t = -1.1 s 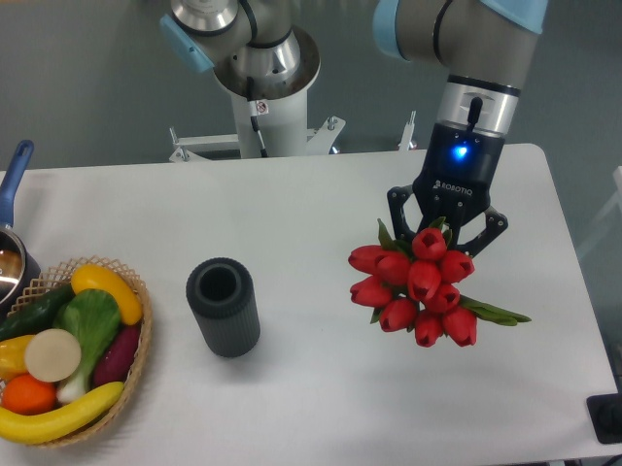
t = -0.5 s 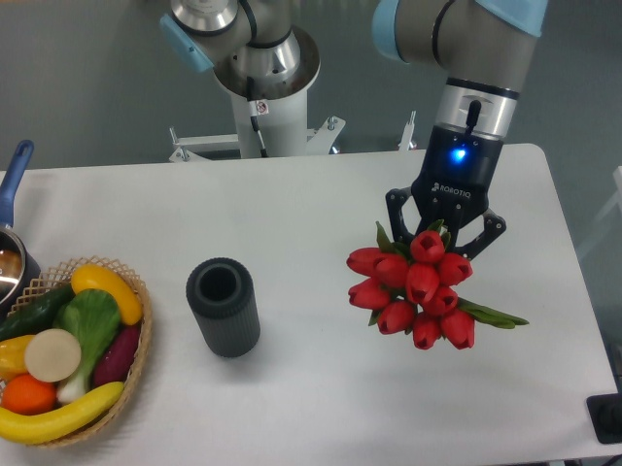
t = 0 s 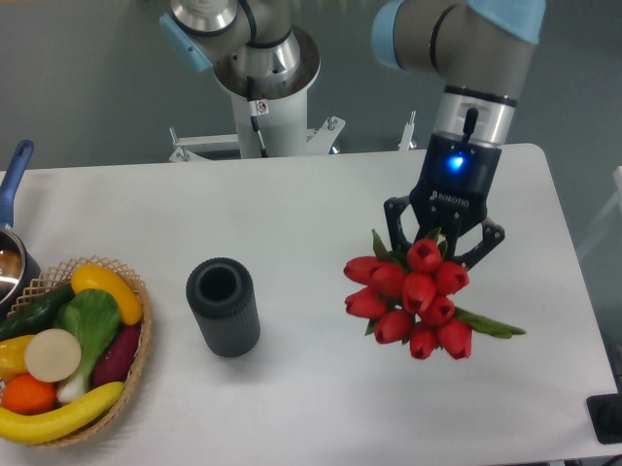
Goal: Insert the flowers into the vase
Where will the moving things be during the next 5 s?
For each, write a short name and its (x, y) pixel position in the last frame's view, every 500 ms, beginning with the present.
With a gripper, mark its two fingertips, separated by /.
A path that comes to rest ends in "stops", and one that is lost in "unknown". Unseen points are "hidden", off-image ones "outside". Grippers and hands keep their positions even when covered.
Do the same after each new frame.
red tulip bouquet: (416, 296) (353, 325) (258, 257) (190, 189) (170, 171) (170, 181) (184, 201) (197, 220) (213, 248) (225, 258) (225, 261)
gripper: (436, 290)/(413, 283) (387, 331)/(364, 321) (278, 308)/(259, 291) (200, 238)/(187, 221) (172, 217)/(160, 199) (166, 225)/(155, 206) (182, 233)/(170, 214) (196, 258)/(184, 239) (210, 284)/(198, 265) (221, 286)/(209, 267) (220, 287)/(208, 269)

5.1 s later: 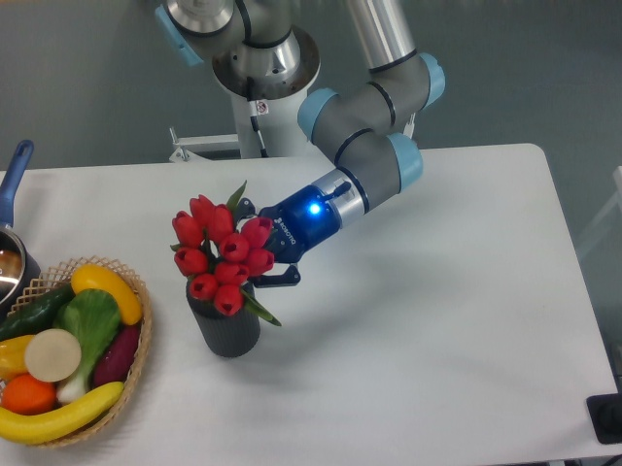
red tulip bouquet: (224, 261) (218, 263) (219, 266) (221, 269) (221, 271) (221, 271) (212, 266) (205, 261) stops
gripper: (219, 287)/(207, 269) (216, 290)/(203, 271) (227, 299)/(202, 262) (236, 302)/(202, 252) (244, 306)/(207, 255) (252, 302)/(212, 254) (261, 289)/(219, 245) (269, 270)/(226, 232) (401, 221)/(347, 206) (470, 154)/(414, 137) (486, 108)/(440, 79)

